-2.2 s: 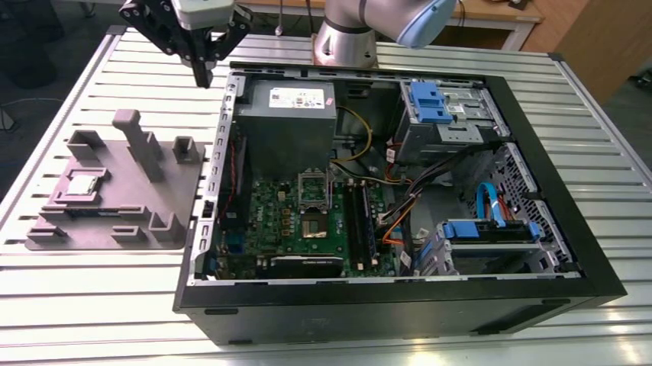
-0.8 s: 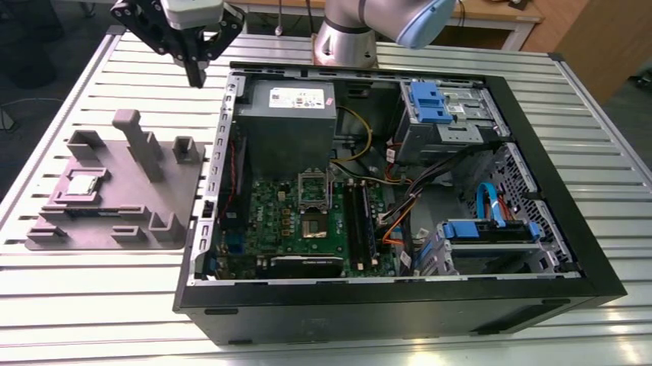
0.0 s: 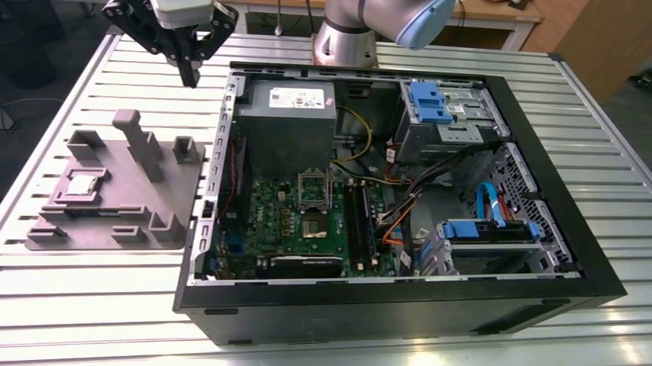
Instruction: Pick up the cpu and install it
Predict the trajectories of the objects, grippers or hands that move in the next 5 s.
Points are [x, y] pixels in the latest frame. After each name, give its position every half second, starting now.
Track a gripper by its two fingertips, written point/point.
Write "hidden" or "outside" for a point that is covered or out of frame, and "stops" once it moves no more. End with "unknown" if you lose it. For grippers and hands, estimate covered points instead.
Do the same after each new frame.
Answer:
gripper: [194, 89]/[194, 89] [193, 88]/[192, 88] [189, 88]/[189, 88] [184, 88]/[184, 88] [183, 88]/[183, 88] [181, 88]/[181, 88] stops

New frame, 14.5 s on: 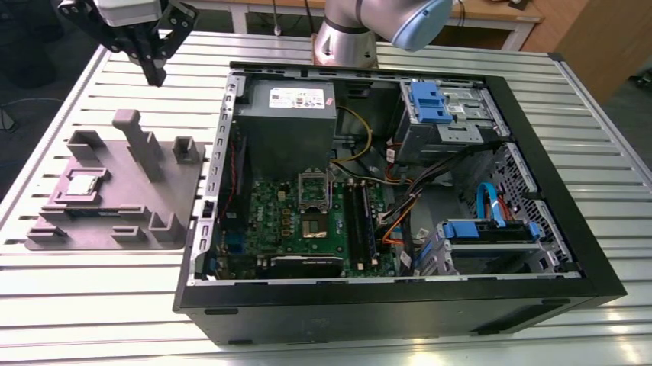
gripper: [160, 88]/[160, 88] [160, 89]/[160, 89] [159, 89]/[159, 89] [156, 89]/[156, 89] [155, 89]/[155, 89] [151, 89]/[151, 89] [148, 89]/[148, 89] [146, 89]/[146, 89] [144, 89]/[144, 89] [142, 89]/[141, 89] [135, 89]/[135, 89]

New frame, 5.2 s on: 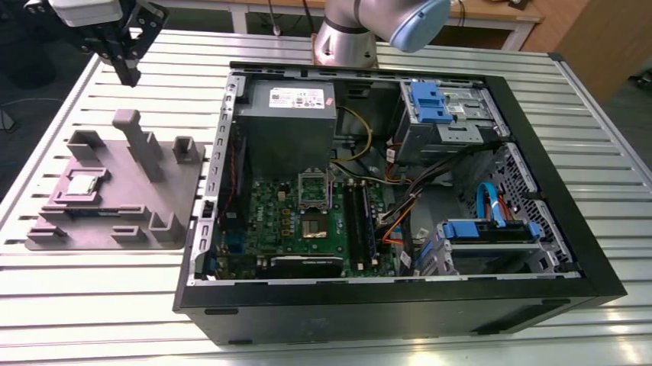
gripper: [135, 89]/[135, 89] [134, 89]/[134, 89] [132, 89]/[132, 89] [130, 89]/[130, 89] [127, 89]/[127, 89] [125, 89]/[124, 89] [122, 89]/[122, 89] [119, 89]/[118, 89] [114, 89]/[114, 89] stops

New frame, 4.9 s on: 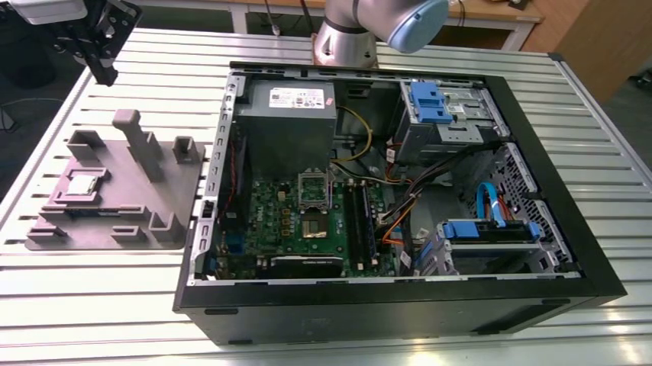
gripper: [112, 89]/[112, 89] [112, 89]/[112, 89] [110, 89]/[110, 89] [106, 89]/[106, 89] [98, 90]/[98, 90] [88, 90]/[88, 90] [78, 90]/[78, 90] [70, 90]/[69, 90] [62, 90]/[62, 90] [54, 90]/[54, 90] [47, 91]/[46, 91]

